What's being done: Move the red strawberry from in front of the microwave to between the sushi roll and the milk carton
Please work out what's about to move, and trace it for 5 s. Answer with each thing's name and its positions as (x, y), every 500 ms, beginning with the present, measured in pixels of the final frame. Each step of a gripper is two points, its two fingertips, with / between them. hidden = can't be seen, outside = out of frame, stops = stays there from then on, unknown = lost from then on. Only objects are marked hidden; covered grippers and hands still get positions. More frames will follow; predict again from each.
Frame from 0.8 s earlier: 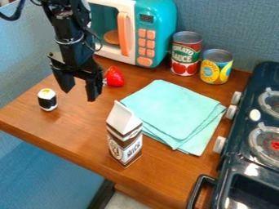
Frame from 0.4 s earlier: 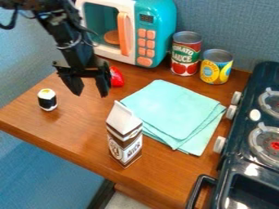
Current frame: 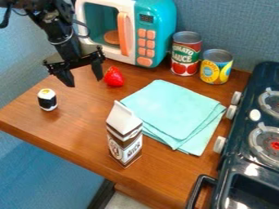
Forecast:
red strawberry: (114, 77) (114, 77) (114, 77) (114, 77) (114, 77) (116, 77) (116, 78) (108, 79) (90, 75) (86, 106) (79, 115)
black robot gripper: (72, 86)/(100, 80) (87, 84)/(112, 76) (102, 81)/(125, 72) (106, 81)/(127, 72) (110, 80)/(129, 71) (111, 84)/(129, 76) (110, 88)/(127, 81) (102, 89)/(119, 85) (79, 86)/(102, 87) (73, 115)/(97, 118) (65, 124)/(90, 128)

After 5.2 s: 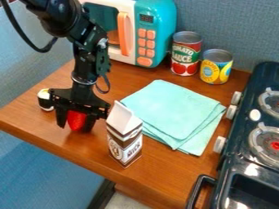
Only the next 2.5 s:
black robot gripper: (62, 127)/(87, 132) (58, 131)/(86, 137) (55, 128)/(86, 134) (65, 104)/(97, 111) (93, 66)/(121, 75) (118, 67)/(144, 79)

